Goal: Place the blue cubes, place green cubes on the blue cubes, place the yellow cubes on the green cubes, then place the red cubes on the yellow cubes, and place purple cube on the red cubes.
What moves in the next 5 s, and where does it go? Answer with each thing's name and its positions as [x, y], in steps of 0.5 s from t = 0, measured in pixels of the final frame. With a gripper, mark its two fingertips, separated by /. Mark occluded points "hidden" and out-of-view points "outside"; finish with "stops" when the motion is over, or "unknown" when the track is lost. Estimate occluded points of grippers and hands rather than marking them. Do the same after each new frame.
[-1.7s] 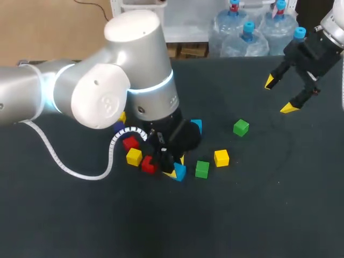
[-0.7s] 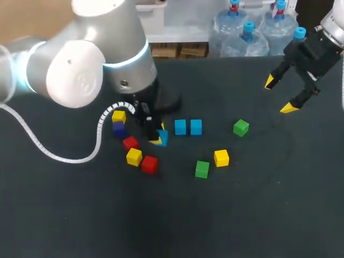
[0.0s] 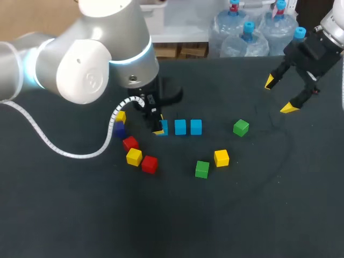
robot's left gripper: [160, 123]/[160, 131] [162, 125]/[162, 133] [162, 122]/[162, 130] [163, 123]/[163, 130] [164, 123]/[164, 131] [164, 123]/[164, 131] [164, 121]/[163, 134] [166, 112]/[166, 135] [161, 110]/[159, 135] [151, 110]/[147, 137] [139, 113]/[136, 141]

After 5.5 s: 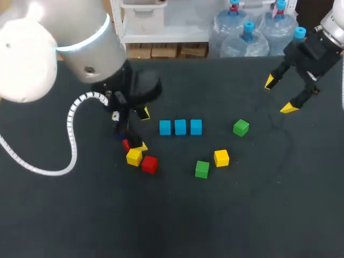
green cube: [202, 169] [202, 169] [202, 169] [202, 169] [202, 169] [202, 169] [202, 169] [202, 169] [199, 162] [185, 139] [180, 128]
robot's left gripper: [145, 118]/[143, 147] [162, 134]/[154, 164] [179, 143]/[172, 172] [191, 147]/[186, 177] [195, 151]/[191, 180] [200, 154]/[194, 181] [201, 156]/[196, 177] [201, 162]/[198, 173] [199, 157]/[196, 166] [182, 132]/[181, 141] [177, 121]/[176, 130]

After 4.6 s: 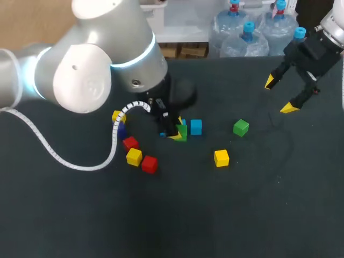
green cube: [181, 133] [180, 126] [177, 122] [175, 121] stops
robot's left gripper: [179, 126]/[178, 136] [177, 120]/[177, 129] [175, 116]/[174, 124] [172, 115]/[172, 123] stops

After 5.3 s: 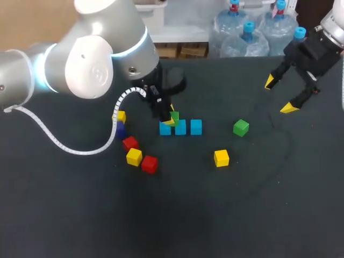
robot's left gripper: [171, 113]/[171, 122] [171, 114]/[171, 122] [171, 114]/[171, 122] [171, 114]/[171, 123] [171, 108]/[171, 128] [172, 96]/[171, 121] [164, 93]/[163, 119] [157, 92]/[155, 120] [136, 97]/[134, 126] [117, 109]/[115, 138] [115, 108]/[113, 137]

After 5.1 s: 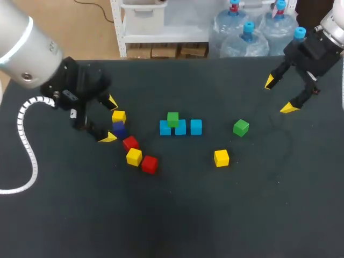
green cube: [241, 128] [241, 128] [241, 128] [241, 128] [241, 128] [241, 127] [240, 123] [239, 119] [227, 116] [214, 114] [204, 113]
robot's right gripper: [282, 111]/[268, 88] [281, 111]/[263, 89] [266, 117]/[242, 97] [258, 123]/[233, 106] [255, 128]/[233, 112] [247, 130]/[237, 123] [247, 130]/[237, 123] [244, 124]/[237, 118] [234, 119]/[228, 112] [218, 115]/[214, 107] [208, 113]/[206, 105]

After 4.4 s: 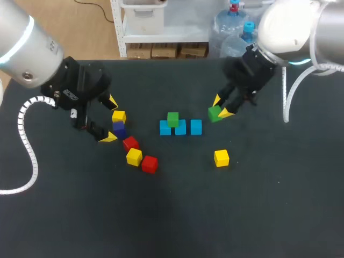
green cube: [216, 114] [206, 113] [197, 112] [193, 115] [190, 117] [190, 118] stops
robot's right gripper: [220, 116]/[216, 108] [209, 113]/[207, 105] [200, 115]/[199, 107] [197, 119]/[196, 110] [194, 120]/[193, 112] stops

